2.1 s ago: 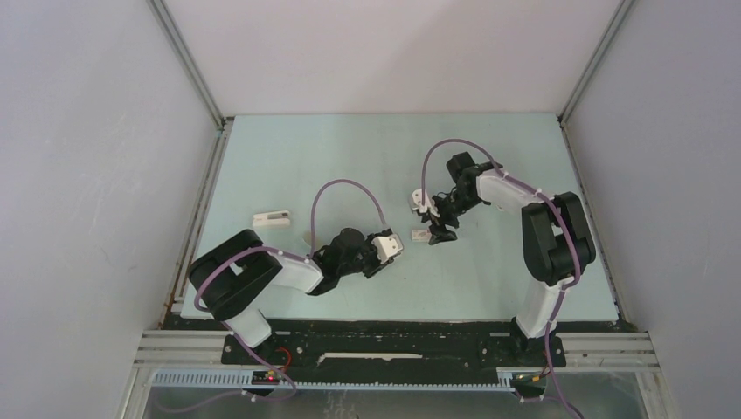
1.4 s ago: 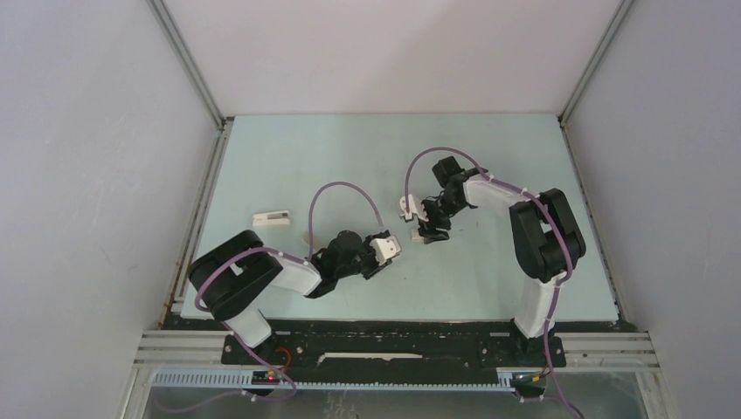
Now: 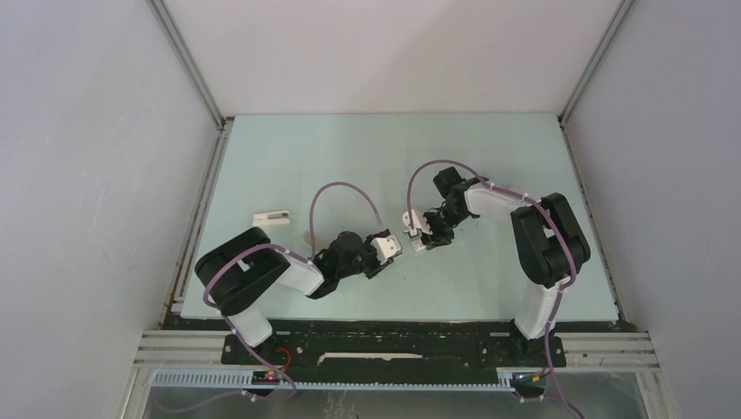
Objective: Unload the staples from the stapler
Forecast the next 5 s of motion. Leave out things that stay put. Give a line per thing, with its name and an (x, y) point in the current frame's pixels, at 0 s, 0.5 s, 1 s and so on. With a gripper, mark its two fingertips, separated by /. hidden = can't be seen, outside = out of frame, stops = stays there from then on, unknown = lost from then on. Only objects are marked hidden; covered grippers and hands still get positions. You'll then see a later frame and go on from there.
small tray of grey staples: (396, 242) (404, 247) (406, 249) (408, 250) (408, 250) (408, 250) (408, 251) (408, 254) stops
robot's left gripper: (389, 250)/(394, 259) (396, 250)/(401, 259) (398, 250)/(403, 259) (401, 251)/(406, 260) (401, 251)/(406, 259) (402, 250)/(407, 259) (404, 250)/(408, 259) (407, 251)/(411, 260) (406, 244)/(414, 263) (397, 243)/(409, 267) (394, 248)/(406, 271)

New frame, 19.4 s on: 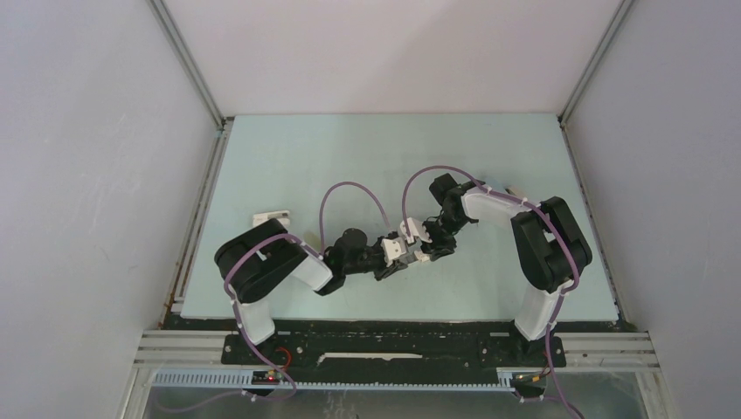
robot's left gripper: (406, 257)/(408, 265) (408, 257)/(410, 265) (409, 258)/(411, 266) (411, 261)/(413, 269) (413, 260)/(415, 268) (406, 248)/(415, 268) (392, 223)/(407, 245) (358, 208)/(386, 229) (343, 208)/(372, 218) (351, 221)/(373, 225) (361, 242)/(374, 245)
robot's right gripper: (431, 260)/(427, 251) (430, 258)/(428, 250) (430, 259)/(427, 251) (431, 261)/(428, 253) (431, 261)/(428, 254) (430, 261)/(424, 244) (439, 260)/(433, 236) (447, 256)/(445, 232) (446, 256)/(447, 234) (444, 249)/(448, 237) (444, 243)/(447, 238)

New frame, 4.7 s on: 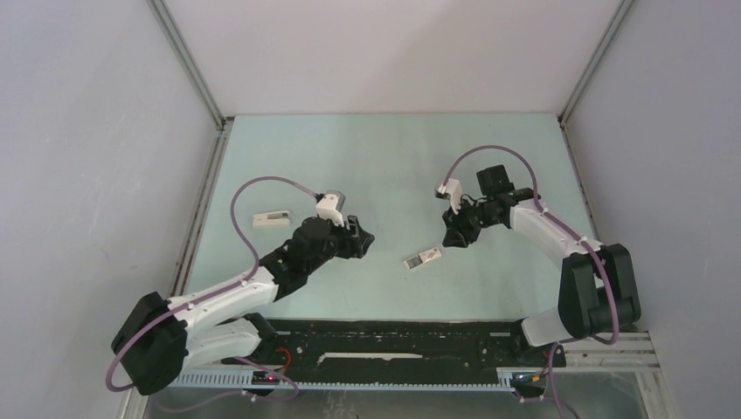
robot's left gripper: (355, 233)/(372, 236) (363, 248)/(375, 250) (372, 259)/(374, 259) (395, 265)/(397, 265) (408, 271)/(409, 272) (408, 269)/(408, 270) (403, 266)/(407, 267) (386, 261)/(397, 264) (366, 243)/(387, 244) (377, 254)/(394, 251) (380, 264)/(396, 261)
robot's right gripper: (444, 244)/(447, 237) (445, 242)/(447, 239) (445, 241)/(445, 241) (444, 251)/(444, 251) (439, 254)/(439, 254) stops

